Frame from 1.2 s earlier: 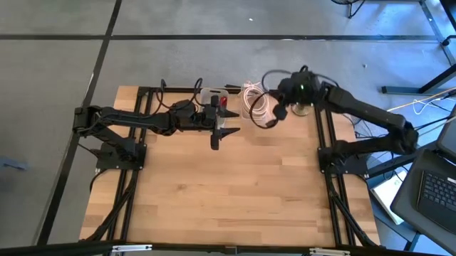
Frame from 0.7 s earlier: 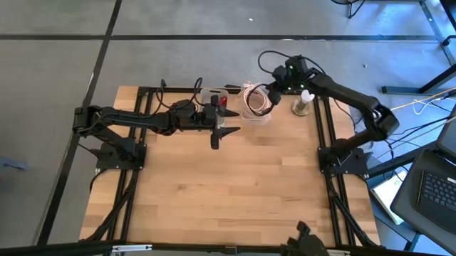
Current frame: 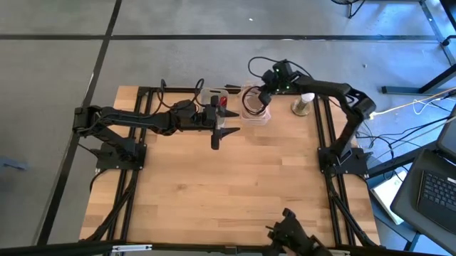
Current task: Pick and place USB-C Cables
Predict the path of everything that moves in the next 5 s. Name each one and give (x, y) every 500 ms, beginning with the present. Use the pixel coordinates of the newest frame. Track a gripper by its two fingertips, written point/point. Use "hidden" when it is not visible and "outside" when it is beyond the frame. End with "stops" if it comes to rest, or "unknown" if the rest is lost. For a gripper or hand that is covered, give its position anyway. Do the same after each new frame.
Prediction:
robot's left gripper: (239, 116)/(240, 128) (239, 116)/(240, 128) (239, 116)/(240, 128) (239, 116)/(240, 128) (239, 116)/(240, 128) (214, 130)/(213, 143) (197, 167)/(197, 181) (205, 163)/(205, 166) (205, 149)/(205, 149) (193, 140)/(193, 140) (180, 136)/(180, 136)
robot's right gripper: (259, 90)/(259, 89) (258, 87)/(258, 87) (257, 91)/(260, 88) (258, 87)/(262, 82) (264, 90)/(268, 85) (279, 108)/(280, 105) (283, 154)/(283, 150) (270, 162)/(270, 161) (270, 149)/(270, 149) (285, 142)/(285, 142) (289, 138)/(289, 138)

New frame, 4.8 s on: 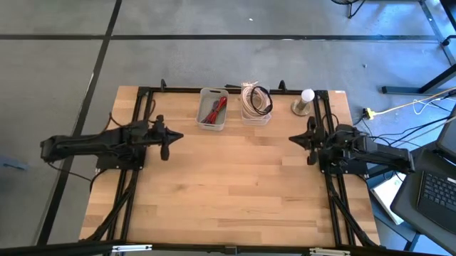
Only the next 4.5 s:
robot's left gripper: (185, 136)/(185, 136) (177, 136)/(177, 136) (180, 145)/(180, 145) (182, 143)/(182, 143) (184, 138)/(184, 138) stops

